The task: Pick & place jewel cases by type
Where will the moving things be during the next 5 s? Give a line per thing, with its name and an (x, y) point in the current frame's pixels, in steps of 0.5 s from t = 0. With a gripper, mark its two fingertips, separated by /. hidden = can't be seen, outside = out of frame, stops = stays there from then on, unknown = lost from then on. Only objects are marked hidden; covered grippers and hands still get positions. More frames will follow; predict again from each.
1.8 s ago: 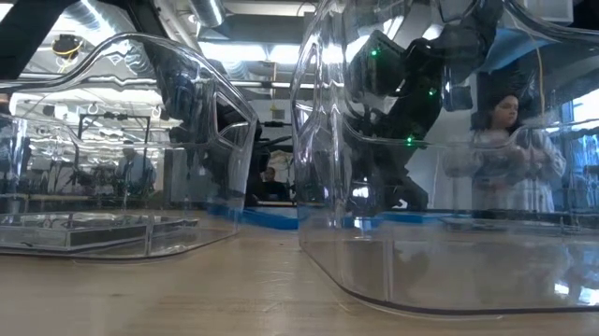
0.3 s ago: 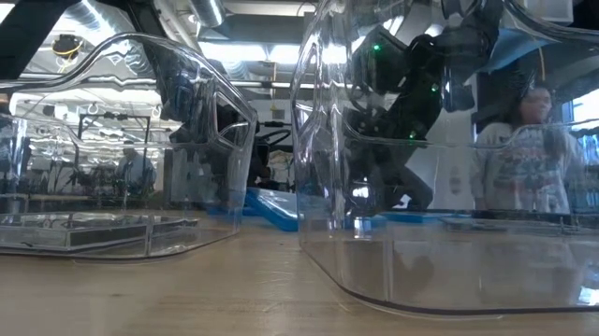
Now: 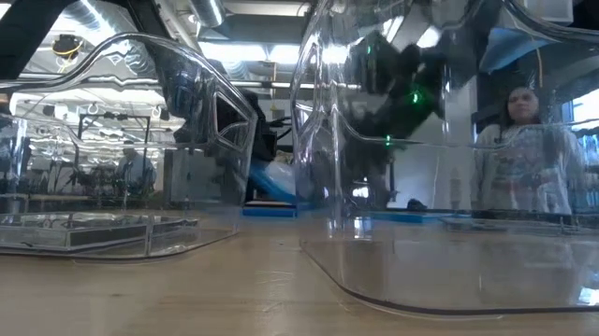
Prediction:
translucent blue disc case: (294, 187) (290, 191) (288, 185) (309, 118) (321, 92) (331, 76) (343, 55) (368, 19) (407, 5) (424, 25) (388, 77)
clear plastic bin: (459, 159) (459, 159) (459, 159) (459, 159) (459, 159) (459, 159) (459, 159) (459, 159) (459, 159) (453, 161) (439, 168)
robot's left gripper: (270, 179)/(271, 160) (270, 190)/(272, 177) (271, 185)/(271, 183) (289, 119)/(289, 117) (316, 34)/(315, 31) (314, 114)/(314, 113) (326, 72)/(326, 72) outside outside (403, 11)/(405, 8) (344, 108)/(345, 108)
robot's right gripper: (312, 213)/(311, 200) (313, 226)/(312, 211) (331, 204)/(327, 191) (386, 143)/(386, 137) (400, 136)/(405, 130) (405, 140)/(412, 135) (404, 143)/(410, 139) (401, 142)/(407, 137) (386, 129)/(389, 129) (393, 130)/(399, 128) (393, 130)/(399, 127)

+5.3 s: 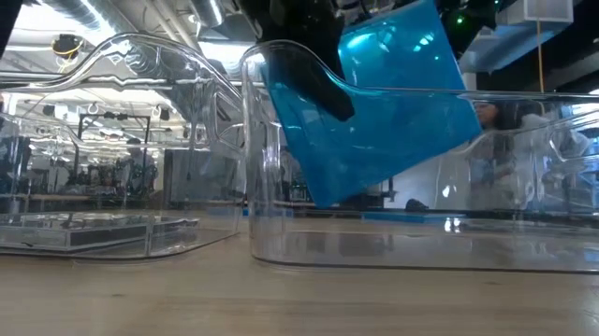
translucent blue disc case: (367, 108) (372, 115) (369, 114) (372, 153) (389, 156) (425, 214) (443, 240) stops
robot's left gripper: (346, 117)/(347, 116) (348, 124)/(349, 123) (347, 125)/(350, 123) (345, 124)/(352, 121) (365, 110)/(374, 93) (370, 99)/(379, 76) (362, 89)/(370, 64) (310, 92)/(312, 84) (265, 150)/(271, 149) (247, 157)/(256, 156) (244, 201)/(253, 202)
robot's right gripper: (392, 130)/(399, 127) (392, 129)/(398, 127) (392, 130)/(398, 127) (392, 130)/(398, 127) (392, 130)/(398, 128) (392, 130)/(398, 128) (392, 130)/(398, 128) (388, 128)/(394, 128) (379, 122)/(387, 123) (356, 127)/(366, 129) (347, 141)/(357, 143)

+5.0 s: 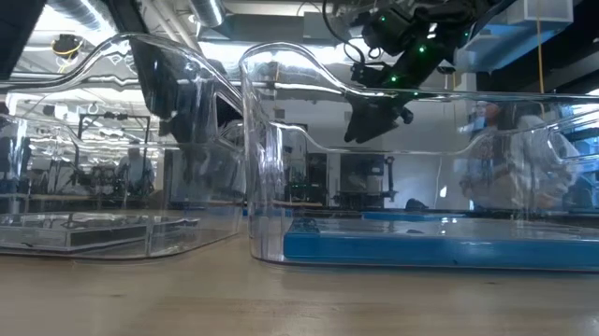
translucent blue disc case: (260, 211) (276, 212) (286, 214) (285, 216) (279, 217) (276, 218) (276, 218) (276, 218) (278, 218) (295, 217) (301, 217)
translucent blue disc case: (414, 217) (422, 217) (433, 217) (446, 217) (453, 217) stops
clear plastic bin: (120, 157) (120, 157) (120, 157) (120, 157) (120, 157) (120, 157) (117, 155) (110, 151) stops
robot's left gripper: (244, 201)/(253, 202) (248, 214)/(255, 213) (251, 225)/(258, 225) (262, 230)/(264, 232) (268, 231)/(262, 234) (265, 196)/(258, 199) (224, 208)/(214, 210) (213, 213)/(199, 213) (222, 229)/(211, 231) (247, 219)/(237, 222) (252, 234)/(243, 236)
robot's right gripper: (347, 141)/(357, 143) (347, 141)/(358, 143) (342, 140)/(352, 144) (336, 141)/(343, 151) (333, 189)/(342, 199) (329, 189)/(337, 199) (322, 178)/(329, 192) (321, 204)/(329, 218) (314, 201)/(322, 216) (324, 207)/(331, 222) (319, 199)/(326, 216)

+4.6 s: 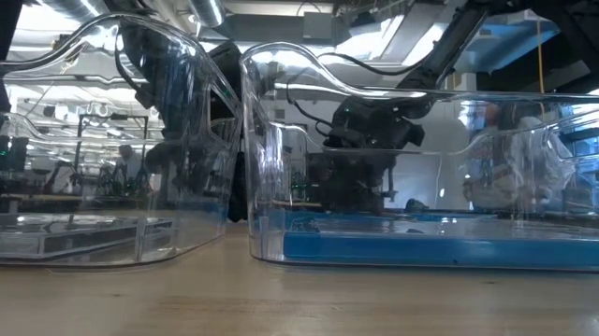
translucent blue disc case: (299, 217) (301, 217) (303, 217) (305, 217) (305, 217) (305, 217) (309, 217) (324, 205) (299, 220) stops
clear plastic bin: (106, 149) (106, 149) (106, 149) (106, 149) (106, 149) (106, 149) (106, 149) (106, 149) (106, 149) (90, 142) (90, 142)
robot's left gripper: (252, 217)/(242, 219) (252, 233)/(244, 235) (251, 233)/(243, 235) (251, 233)/(243, 235) (257, 231)/(246, 233) (262, 222)/(250, 226) (254, 224)/(239, 228) (256, 198)/(243, 198) (266, 192)/(255, 196) (261, 193)/(244, 201) (262, 218)/(246, 229)
robot's right gripper: (324, 207)/(331, 222) (319, 198)/(326, 215) (318, 194)/(323, 211) (318, 189)/(320, 206) (323, 199)/(327, 214) (325, 200)/(329, 215) (325, 204)/(329, 217) (326, 205)/(331, 219) (325, 201)/(329, 216) stops

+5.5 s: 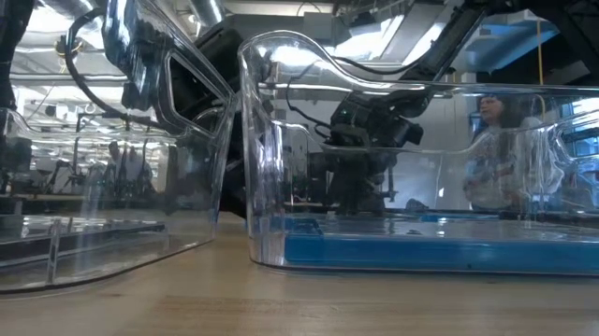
translucent blue disc case: (318, 219) (348, 202) (346, 200) (344, 197) (344, 192) (344, 187) (337, 161) (356, 98) (402, 42) (401, 86) (401, 131)
robot's left gripper: (283, 209)/(270, 223) (289, 188)/(282, 203) (284, 194)/(276, 209) (279, 195)/(274, 209) (280, 187)/(273, 201) (276, 162)/(269, 176) (252, 116)/(247, 114) (242, 137)/(242, 135) stops
robot's right gripper: (326, 201)/(332, 217) (327, 194)/(332, 213) (318, 192)/(323, 210) (315, 191)/(318, 204) (314, 184)/(315, 190) (314, 181)/(314, 182) (302, 155)/(302, 155) (337, 89)/(337, 89) (382, 24)/(382, 25) (386, 96)/(386, 96) (376, 128)/(375, 129)

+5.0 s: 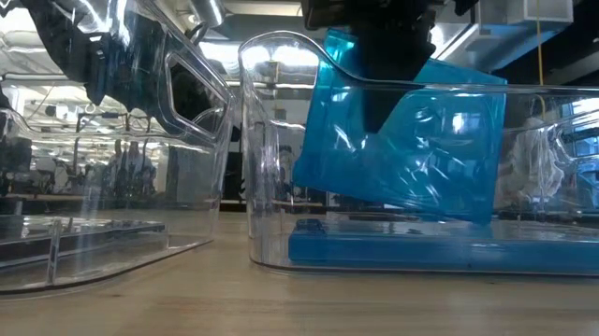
translucent blue disc case: (401, 131) (414, 129) (426, 153) (461, 223) stops
robot's right gripper: (376, 128)/(375, 129) (398, 117)/(385, 127) (414, 40)/(395, 74) (401, 66)/(385, 91) (367, 98)/(361, 111) (432, 118)/(437, 124) (481, 197)/(487, 196) (455, 210)/(461, 209) (446, 212)/(446, 209) (426, 219)/(426, 217) (373, 228)/(371, 226)

